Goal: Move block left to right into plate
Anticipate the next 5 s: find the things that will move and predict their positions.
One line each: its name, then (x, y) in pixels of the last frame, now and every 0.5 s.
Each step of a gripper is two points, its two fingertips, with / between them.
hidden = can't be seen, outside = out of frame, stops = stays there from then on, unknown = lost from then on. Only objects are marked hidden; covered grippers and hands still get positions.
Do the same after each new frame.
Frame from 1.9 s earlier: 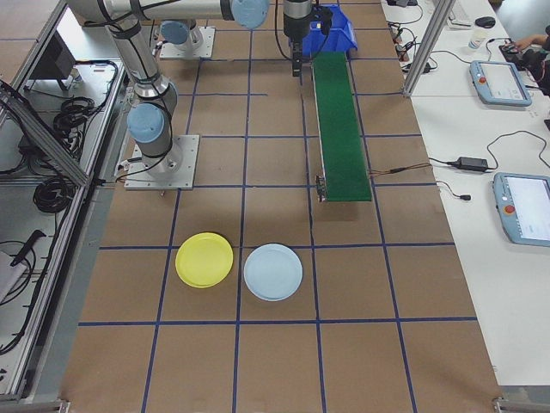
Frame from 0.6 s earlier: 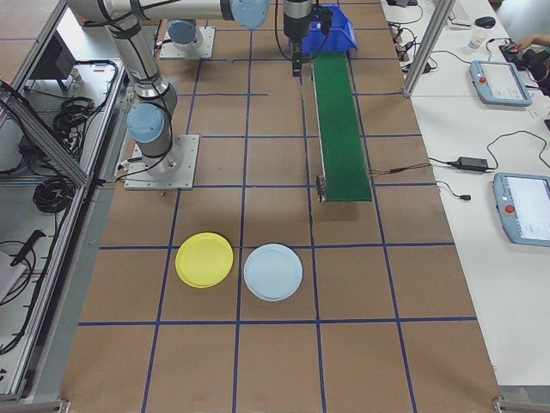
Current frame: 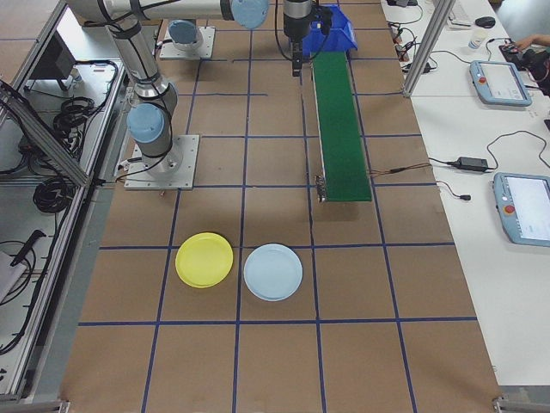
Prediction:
robot's left gripper: (309, 15)/(311, 25) (307, 24)/(309, 34) (307, 34)/(309, 40) (309, 26)/(312, 36) (310, 23)/(313, 33) (310, 24)/(312, 34) (307, 32)/(309, 39) (306, 35)/(307, 37) (312, 3)/(313, 5) (317, 4)/(317, 6) (328, 42)/(332, 48)

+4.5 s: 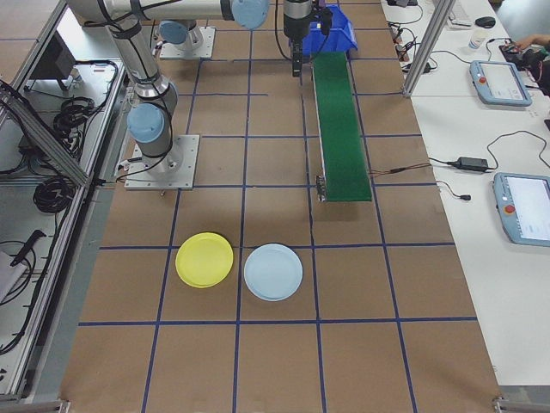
purple cube: hidden hidden hidden (331, 58) (332, 63) (333, 69) (333, 73) (334, 79) (335, 84) (336, 90) (337, 96)
robot's left gripper: (316, 1)/(317, 3) (328, 40)/(331, 45) (328, 43)/(333, 53) (330, 26)/(335, 36) (334, 5)/(340, 14) (333, 8)/(338, 18) (330, 19)/(333, 30) (325, 35)/(327, 41) (328, 29)/(328, 33) outside/(334, 3) (333, 8)/(334, 12)
robot's right gripper: (295, 58)/(296, 76) (296, 58)/(297, 76) (296, 58)/(297, 76) (296, 58)/(297, 76) (296, 59)/(297, 78) (296, 63)/(297, 82) (296, 63)/(297, 82) (296, 63)/(297, 82) (296, 63)/(296, 82) (298, 63)/(299, 82) (318, 87)/(317, 107)

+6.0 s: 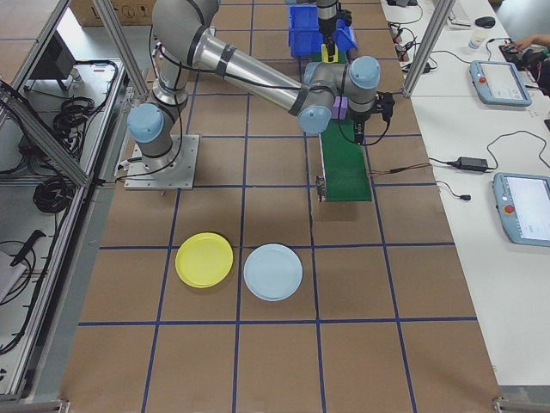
purple cube: (339, 108) (339, 114) (341, 121) (341, 127) (342, 134) (343, 141) (344, 149) (345, 160) (344, 168) (343, 177) (335, 192)
yellow cube: (330, 54) (331, 59) (333, 64) (334, 70) (335, 75) (336, 80) (336, 86) (337, 91) hidden hidden hidden
robot's left gripper: (330, 53)/(333, 63) (336, 41)/(339, 51) (320, 7)/(324, 17) outside outside outside outside stops
robot's right gripper: (358, 119)/(358, 141) (356, 116)/(356, 138) (355, 116)/(354, 139) (351, 117)/(350, 139) (350, 118)/(349, 141) (347, 126)/(347, 147) (343, 142)/(343, 162) (342, 153)/(341, 173) (345, 161)/(344, 172) (346, 163)/(346, 170) (332, 196)/(332, 204)

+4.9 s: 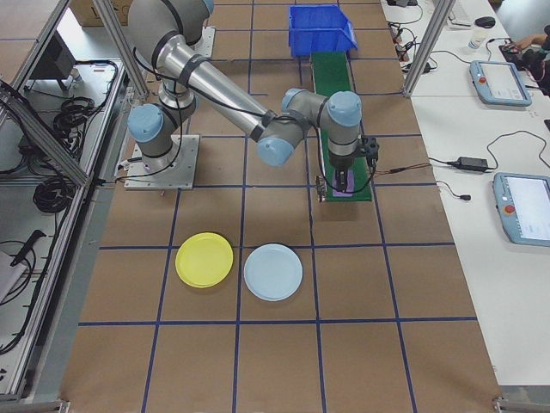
purple cube: (343, 183) (308, 222) (273, 261) (263, 272) stops
yellow cube: hidden hidden (341, 122) hidden hidden hidden hidden (344, 155) (322, 173) (299, 190) (267, 214)
robot's right gripper: (339, 182)/(339, 190) (285, 243)/(285, 252) (258, 257)/(253, 285) (281, 247)/(279, 276) (332, 186)/(336, 211) (347, 141)/(348, 164) (349, 132)/(351, 155) (348, 140)/(349, 158) (346, 164)/(346, 166) (323, 185)/(322, 188) (261, 215)/(260, 218)

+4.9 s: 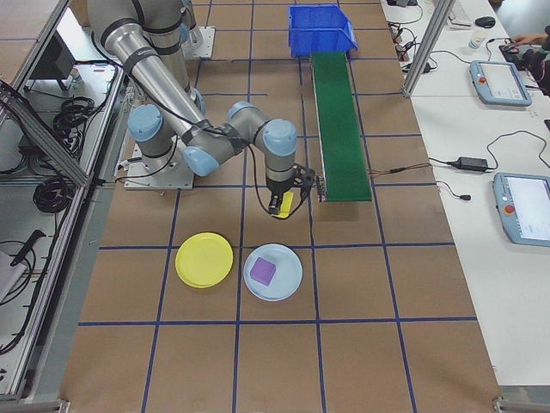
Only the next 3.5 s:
yellow cube: (282, 204) (222, 242) (207, 253) stops
robot's right gripper: (276, 207)/(275, 210) (219, 235)/(216, 241) (208, 239)/(194, 264) (242, 232)/(230, 258) (315, 138)/(307, 160) (305, 70)/(302, 88) (300, 62)/(299, 78) (302, 60)/(300, 77)

